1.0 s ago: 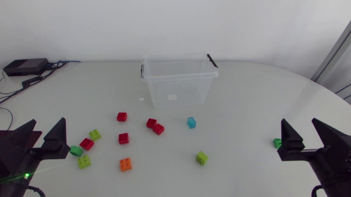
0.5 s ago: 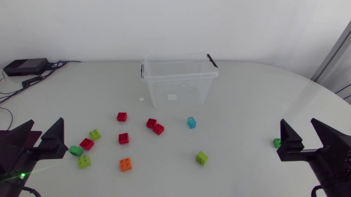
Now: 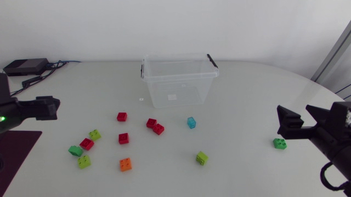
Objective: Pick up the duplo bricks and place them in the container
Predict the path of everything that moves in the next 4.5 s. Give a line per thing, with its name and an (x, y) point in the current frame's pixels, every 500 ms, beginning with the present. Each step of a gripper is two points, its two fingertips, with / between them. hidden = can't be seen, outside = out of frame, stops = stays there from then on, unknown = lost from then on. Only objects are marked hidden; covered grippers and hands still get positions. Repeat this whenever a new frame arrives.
green duplo brick: (76, 150) (76, 150) (76, 150) (77, 151) (77, 123) (103, 97) (136, 73) (160, 70) (179, 81) (197, 93)
green duplo brick: (280, 143) (280, 143) (280, 143) (280, 143) (280, 143) (277, 139) (273, 134) hidden hidden hidden
robot's left gripper: (31, 106)/(63, 105) (55, 142)/(77, 148) (67, 150)/(81, 156) (75, 152)/(83, 154) (74, 130)/(80, 132) (90, 87)/(97, 88) (131, 65)/(138, 67) (148, 62)/(157, 64) (106, 57)/(124, 61) (75, 109)/(91, 119)
robot's right gripper: (273, 109)/(303, 109) (268, 123)/(295, 123) (266, 128)/(291, 124) (270, 128)/(295, 124) (274, 142)/(296, 142) (271, 144)/(287, 142) (270, 142)/(278, 140) (256, 114)/(264, 111) (224, 67)/(231, 64) (195, 56)/(202, 53)

